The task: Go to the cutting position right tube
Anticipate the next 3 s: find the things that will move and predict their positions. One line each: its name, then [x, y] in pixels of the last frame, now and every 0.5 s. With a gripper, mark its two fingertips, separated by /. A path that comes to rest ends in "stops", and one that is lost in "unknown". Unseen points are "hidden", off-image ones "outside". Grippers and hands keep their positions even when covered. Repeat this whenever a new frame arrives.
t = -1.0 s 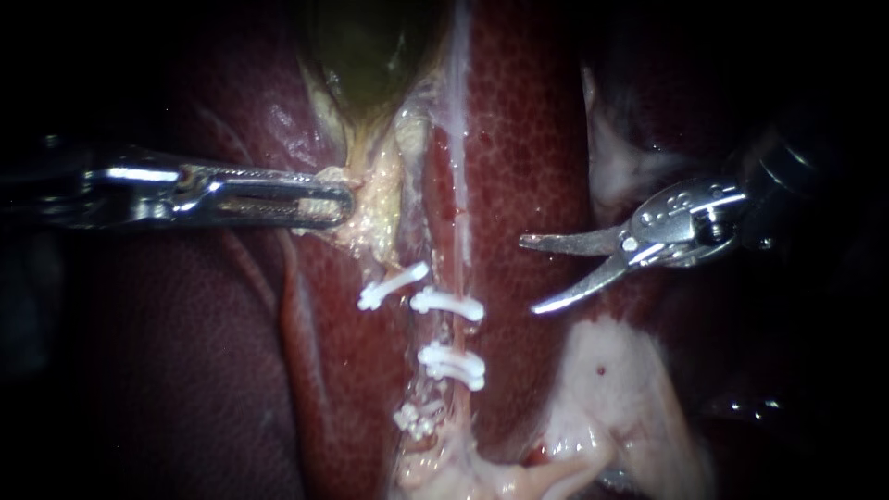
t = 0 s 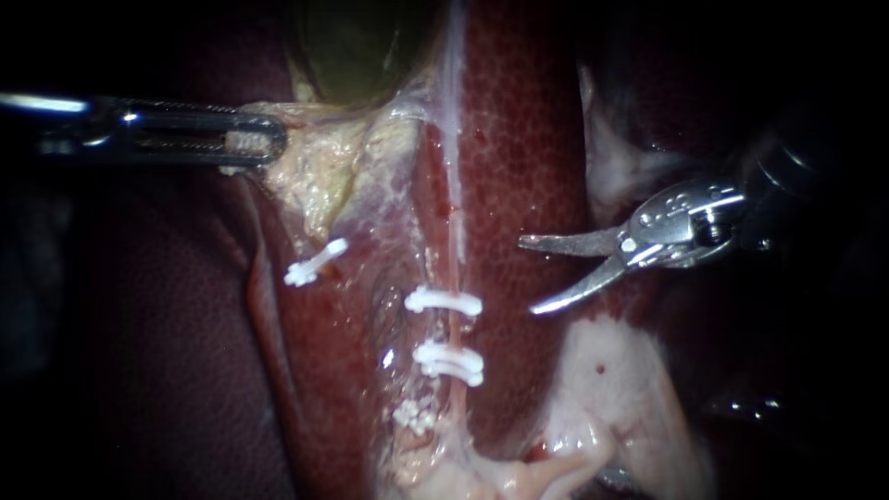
thin tube with three white clips: [454, 329] [454, 329] [452, 329] [449, 328] [446, 328] [440, 331] [439, 339]
right gripper: [520, 242]/[531, 310] [498, 271]/[500, 334] [475, 286]/[473, 344] [453, 297]/[448, 350] [432, 307]/[422, 356] [412, 315]/[408, 360] [389, 333]/[400, 384]

